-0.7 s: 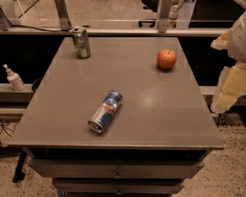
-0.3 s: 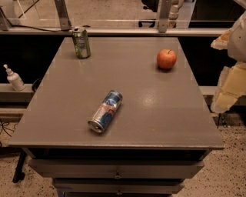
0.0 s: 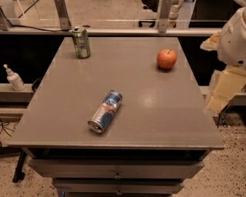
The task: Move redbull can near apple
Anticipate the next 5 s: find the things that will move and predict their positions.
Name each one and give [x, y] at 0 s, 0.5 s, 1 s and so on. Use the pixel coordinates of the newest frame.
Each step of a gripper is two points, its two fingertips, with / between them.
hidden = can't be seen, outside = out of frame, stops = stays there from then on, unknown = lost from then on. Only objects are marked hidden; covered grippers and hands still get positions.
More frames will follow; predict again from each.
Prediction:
blue and silver Red Bull can: [105, 111] [105, 111] [105, 111] [105, 111] [105, 111] [105, 111] [105, 111] [105, 111] [106, 112] [106, 109] [113, 104]
robot gripper with yellow fingers: [201, 47]/[208, 114] [172, 44]/[186, 111] [156, 43]/[175, 109] [146, 42]/[170, 107] [130, 48]/[162, 105] [110, 59]/[151, 108] [98, 74]/[141, 118] [95, 85]/[135, 126] [101, 92]/[127, 121] [108, 94]/[121, 110] [118, 89]/[128, 105]

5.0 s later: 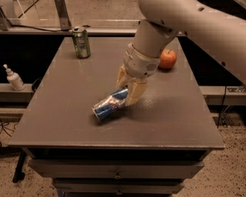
blue and silver Red Bull can: [113, 104] [132, 100] [147, 89] [160, 75] [173, 61] [168, 65] [167, 69] [169, 68] [171, 65] [172, 70] [172, 72]
robot gripper with yellow fingers: [118, 89]/[128, 105] [137, 86]/[146, 103] [153, 78]/[160, 95] [167, 67]/[171, 83] [181, 57]/[183, 72] [175, 60]/[178, 73] [174, 63]/[177, 77] [175, 63]/[179, 76] [177, 60]/[180, 73] [179, 54]/[185, 80] [182, 47]/[190, 85]

